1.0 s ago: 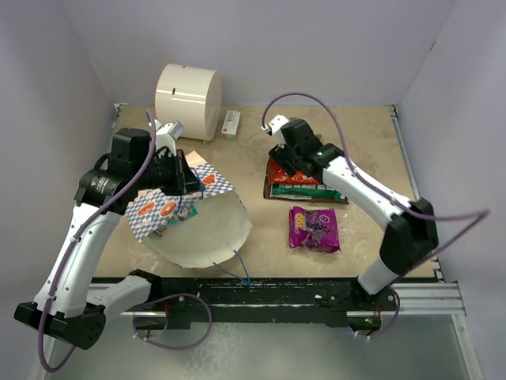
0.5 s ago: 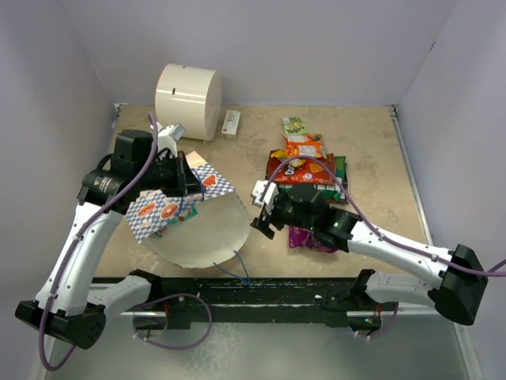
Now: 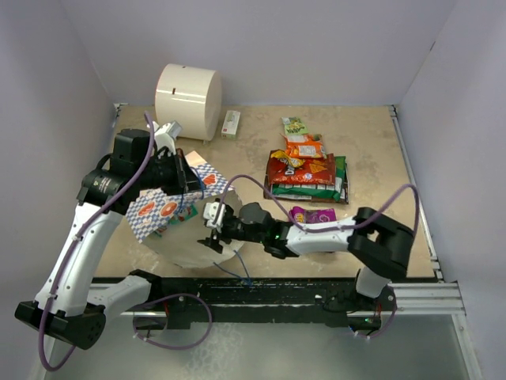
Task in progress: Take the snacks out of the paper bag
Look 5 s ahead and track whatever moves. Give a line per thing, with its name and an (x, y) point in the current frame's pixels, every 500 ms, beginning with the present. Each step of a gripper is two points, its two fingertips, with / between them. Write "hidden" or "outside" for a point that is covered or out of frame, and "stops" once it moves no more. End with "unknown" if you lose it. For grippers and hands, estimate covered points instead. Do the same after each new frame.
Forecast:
blue checkered paper bag: (190, 216) (189, 215) (187, 217) (187, 219) (183, 219) (183, 220) (184, 215) (192, 208) (213, 199) (229, 191) (226, 189)
teal candy packet: (172, 215) (172, 215) (171, 215) hidden hidden (174, 217) (185, 219) (211, 207) (260, 170) (277, 128) (304, 105)
robot's left gripper: (206, 186)/(206, 186) (203, 185)/(203, 185) (203, 186)/(203, 186) (209, 186)/(209, 186) (207, 188)/(207, 188) (200, 191)/(200, 191) (200, 184)/(200, 184) (207, 171)/(207, 171) (226, 136)/(226, 136) (203, 151)/(203, 151) (182, 168)/(182, 168)
robot's right gripper: (198, 239)/(204, 214) (184, 237)/(185, 211) (182, 237)/(176, 213) (172, 225)/(166, 203) (165, 217)/(163, 209) (168, 216)/(168, 216) (187, 222)/(187, 222) (217, 225)/(217, 225) (266, 186)/(266, 186) (280, 138)/(280, 138) (298, 118)/(299, 118)

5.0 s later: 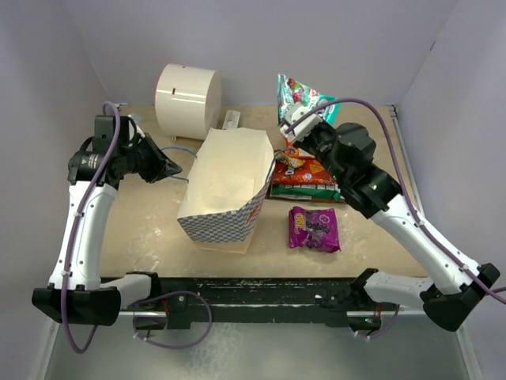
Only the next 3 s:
teal candy packet: (306, 104) (324, 109) (315, 156) (311, 161) stops
robot's left gripper: (181, 168)/(181, 168) (168, 168)/(177, 160) (151, 161)/(175, 148) (141, 155)/(169, 147) (142, 151)/(173, 149) (151, 118)/(182, 120) (109, 114)/(145, 114)
robot's right gripper: (301, 116)/(302, 116) (318, 120)/(318, 120) (314, 152)/(314, 152) (308, 161)/(309, 160) (304, 162)/(323, 140) (332, 141)/(364, 136) (394, 126)/(431, 130)

